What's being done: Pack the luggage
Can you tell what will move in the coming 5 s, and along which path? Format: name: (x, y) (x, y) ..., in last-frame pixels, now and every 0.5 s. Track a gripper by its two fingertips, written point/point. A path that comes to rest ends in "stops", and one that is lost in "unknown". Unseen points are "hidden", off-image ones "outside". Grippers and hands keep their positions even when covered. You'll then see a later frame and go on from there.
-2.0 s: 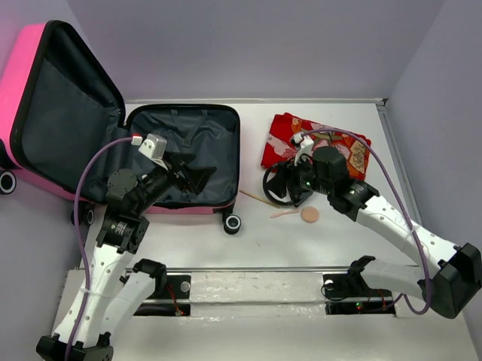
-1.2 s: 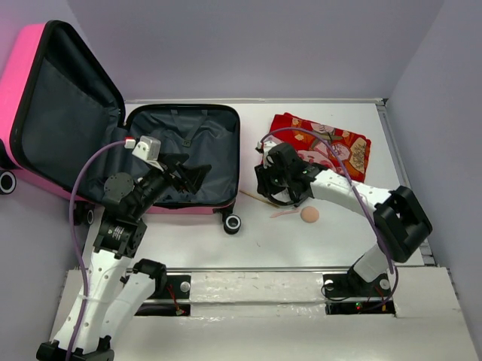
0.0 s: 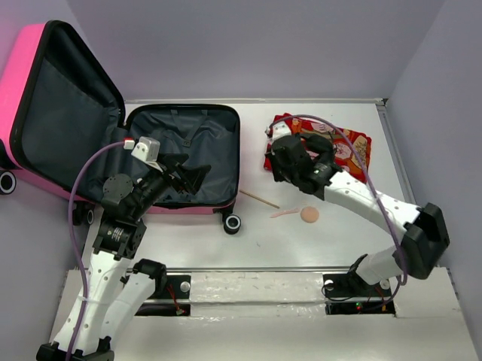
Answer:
black headphones: (306, 155) (206, 135) (178, 161) stops
thin gold pencil: (259, 199) (259, 199) (259, 199) (259, 199) (263, 195) (262, 193) (238, 134) (200, 187) stops
robot's left gripper: (189, 154)/(209, 164) (159, 159)/(184, 156) (153, 159)/(178, 155) (157, 159)/(182, 155) (159, 158)/(184, 156) (160, 157)/(185, 156) stops
robot's right gripper: (275, 166)/(276, 165) (185, 145)/(186, 144) (187, 177)/(197, 163) (266, 206)/(276, 200) (261, 205)/(271, 199) (268, 198)/(268, 198) (243, 148)/(244, 147) (257, 175)/(268, 173) (279, 208)/(295, 210) (277, 206)/(293, 208) (277, 202)/(288, 201)

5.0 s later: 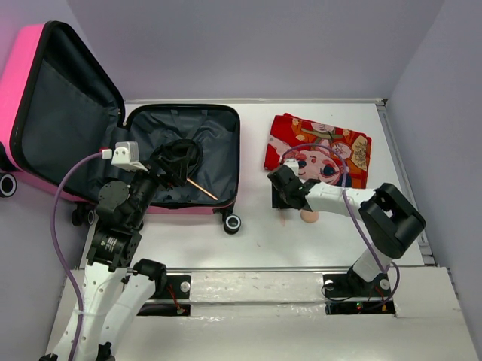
pink eyebrow razor: (282, 212) (282, 210) (271, 187) hidden hidden hidden hidden hidden hidden hidden hidden
round peach makeup puff: (310, 214) (310, 214) (310, 214) (310, 214) (310, 214) (280, 180) hidden (181, 193) (181, 193) hidden hidden
red cartoon-print cloth: (317, 153) (317, 153) (317, 153) (317, 153) (317, 153) (317, 153) (317, 153) (317, 153) (316, 153) (316, 174) (316, 176)
robot's left gripper: (163, 157)/(187, 156) (163, 157)/(187, 156) (163, 157)/(187, 156) (165, 157)/(189, 157) (166, 158)/(190, 159) (166, 158)/(191, 159) (166, 158)/(190, 160) (169, 159)/(194, 162) (175, 158)/(199, 162) (225, 168)/(245, 174) (282, 134)/(305, 141)
robot's right gripper: (277, 202)/(288, 201) (282, 204)/(284, 204) (243, 152)/(245, 151) (273, 176)/(290, 177) (306, 209)/(318, 212) (278, 175)/(279, 176) (271, 147)/(293, 152) (362, 167)/(378, 184) (352, 166)/(354, 169) (349, 195)/(350, 196) (348, 195)/(349, 196)

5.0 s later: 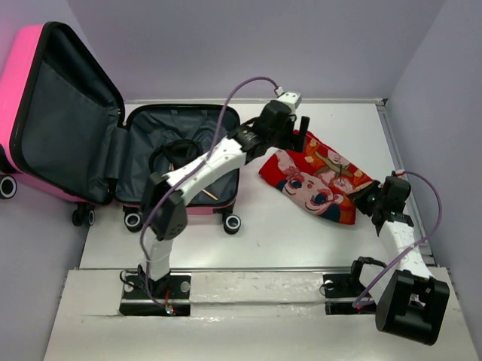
pink suitcase: (114, 134) (114, 134) (114, 134) (114, 134) (114, 134) (114, 134) (114, 134) (114, 134) (115, 133) (120, 132) (157, 137)
red cartoon-print cloth: (316, 176) (314, 178) (314, 179) (312, 169) (276, 138) (207, 135) (183, 164) stops
robot's left gripper: (280, 135)/(304, 141) (270, 143)/(290, 148) (289, 155)/(301, 159) (294, 162)/(295, 163) (258, 96)/(260, 96) (132, 127)/(155, 115) (95, 151)/(120, 135) (54, 217)/(73, 188) (46, 191)/(61, 173) (50, 172)/(50, 172) (123, 166)/(123, 166)
robot's right gripper: (349, 195)/(350, 196) (344, 197)/(345, 198) (344, 197)/(345, 198) (344, 189)/(345, 189) (316, 145)/(317, 145) (204, 141)/(218, 140) (207, 145)/(225, 140) (221, 144)/(236, 136) (220, 161)/(236, 151) (228, 162)/(239, 157) (239, 154)/(240, 154)

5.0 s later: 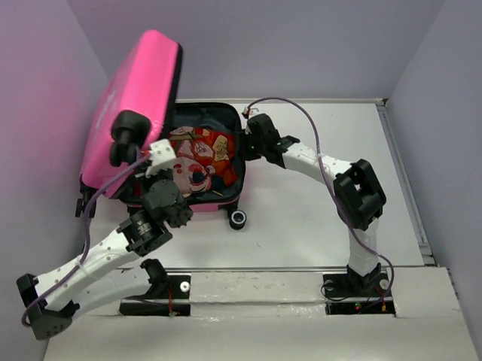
pink suitcase: (160, 138) (194, 145) (213, 167) (213, 167) (213, 167) (217, 167) (230, 158) (247, 154) (252, 152) stops
red cartoon-print cloth: (186, 162) (217, 171) hidden hidden hidden hidden hidden hidden hidden hidden hidden
robot's left gripper: (142, 166)/(142, 166) (211, 172)/(227, 174) (219, 117)/(253, 117) (156, 60)/(181, 51) (150, 101)/(166, 93) (153, 135)/(167, 127) (152, 191)/(168, 182) (193, 198)/(208, 193) (191, 182)/(205, 179) (196, 195)/(209, 194) (227, 213)/(240, 215)
robot's right gripper: (239, 154)/(241, 154) (264, 156)/(266, 156) (278, 150)/(295, 151) (253, 188)/(253, 188) (265, 221)/(265, 221) (273, 196)/(273, 196) (269, 118)/(277, 118) (216, 106)/(236, 99) (274, 190)/(274, 190) (276, 216)/(282, 213) (272, 212)/(276, 208)

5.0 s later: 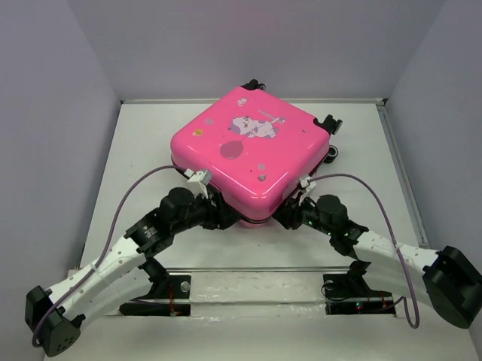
pink suitcase: (252, 152) (252, 152) (254, 151) (255, 148) (255, 146) (255, 146) (255, 146) (255, 149) (247, 157) (237, 162) (231, 164)
robot's left gripper: (227, 213)/(240, 215) (236, 214)/(250, 215) (244, 211)/(259, 213) (245, 208)/(261, 209) (215, 115)/(235, 110) (171, 106)/(189, 94) (172, 130)/(186, 117) (179, 153)/(193, 139) (170, 186)/(185, 172) (157, 120)/(176, 107) (154, 125)/(169, 109)
robot's right gripper: (272, 212)/(276, 208) (274, 209)/(274, 209) (266, 230)/(266, 230) (246, 222)/(246, 222) (236, 232)/(253, 228) (300, 207)/(300, 207) (315, 181)/(315, 181) (311, 163)/(311, 163) (292, 140)/(302, 143) (286, 134)/(304, 139) (290, 132)/(310, 134)

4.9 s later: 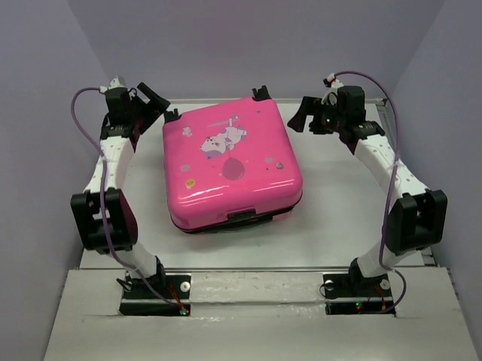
pink suitcase: (231, 164) (231, 164) (232, 163) (234, 161) (237, 160) (239, 164) (238, 158) (243, 173) (240, 175) stops
robot's left gripper: (153, 118)/(168, 103) (172, 118)/(184, 104) (183, 107)/(186, 98) (181, 97)/(183, 87) (183, 91)/(188, 81) (178, 106)/(184, 97) (175, 72)/(182, 63) (180, 108)/(187, 99) (175, 113)/(182, 105) (168, 117)/(176, 107) (140, 116)/(157, 101)
robot's right gripper: (289, 123)/(308, 125) (295, 149)/(315, 149) (297, 162)/(315, 161) (296, 165)/(313, 164) (289, 158)/(306, 158) (283, 149)/(301, 150) (285, 139)/(304, 140) (298, 152)/(316, 149) (291, 192)/(291, 191) (256, 251)/(256, 251) (243, 249)/(243, 249)

